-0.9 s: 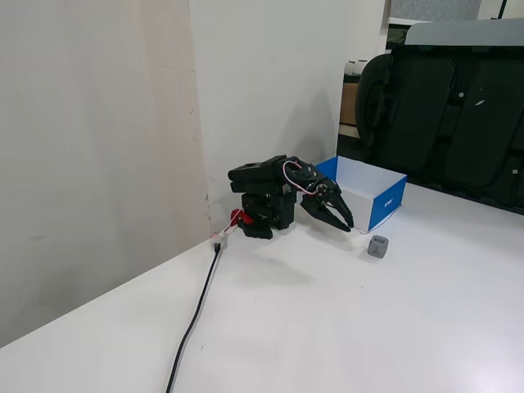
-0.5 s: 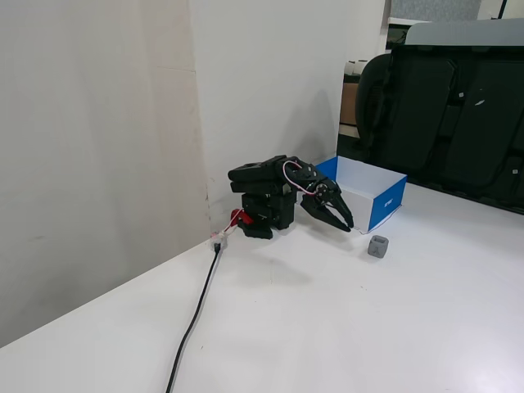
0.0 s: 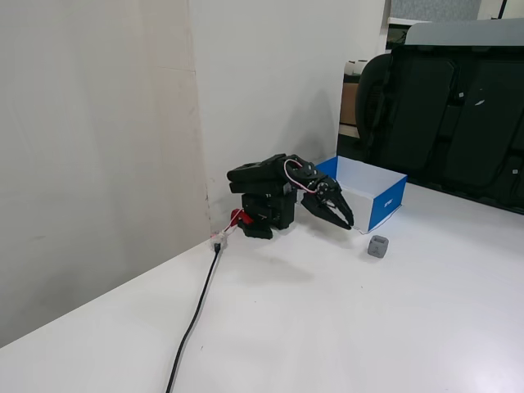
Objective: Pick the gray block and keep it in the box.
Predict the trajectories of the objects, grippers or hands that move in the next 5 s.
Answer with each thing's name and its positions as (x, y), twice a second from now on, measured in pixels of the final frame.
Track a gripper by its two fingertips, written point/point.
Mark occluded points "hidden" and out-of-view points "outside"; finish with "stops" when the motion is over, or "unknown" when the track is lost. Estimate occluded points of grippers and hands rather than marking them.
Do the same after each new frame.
gray block: (377, 246) (377, 246) (377, 246) (377, 246) (372, 245) (379, 223) (367, 179) (353, 153) (337, 188) stops
black robot gripper: (350, 229)/(353, 225) (364, 198)/(373, 191) (364, 219)/(385, 214) (363, 239)/(398, 237) (363, 249)/(384, 251) (371, 228)/(391, 229) (361, 186)/(377, 183) (357, 152)/(368, 145) (373, 157)/(381, 148) (381, 178)/(385, 174) (368, 198)/(371, 194)

